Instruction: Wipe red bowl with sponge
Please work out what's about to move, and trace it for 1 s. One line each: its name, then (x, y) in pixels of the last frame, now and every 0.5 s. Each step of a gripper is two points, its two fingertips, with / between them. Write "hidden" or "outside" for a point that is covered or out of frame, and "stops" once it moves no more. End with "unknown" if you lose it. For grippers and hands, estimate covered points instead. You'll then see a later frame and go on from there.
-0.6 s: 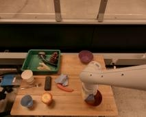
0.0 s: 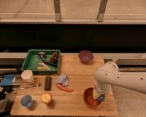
blue-gray sponge: (101, 98) (95, 92) (91, 97)
robot's right gripper: (101, 96)/(102, 95) (96, 89)/(97, 88) (90, 94)/(91, 94)

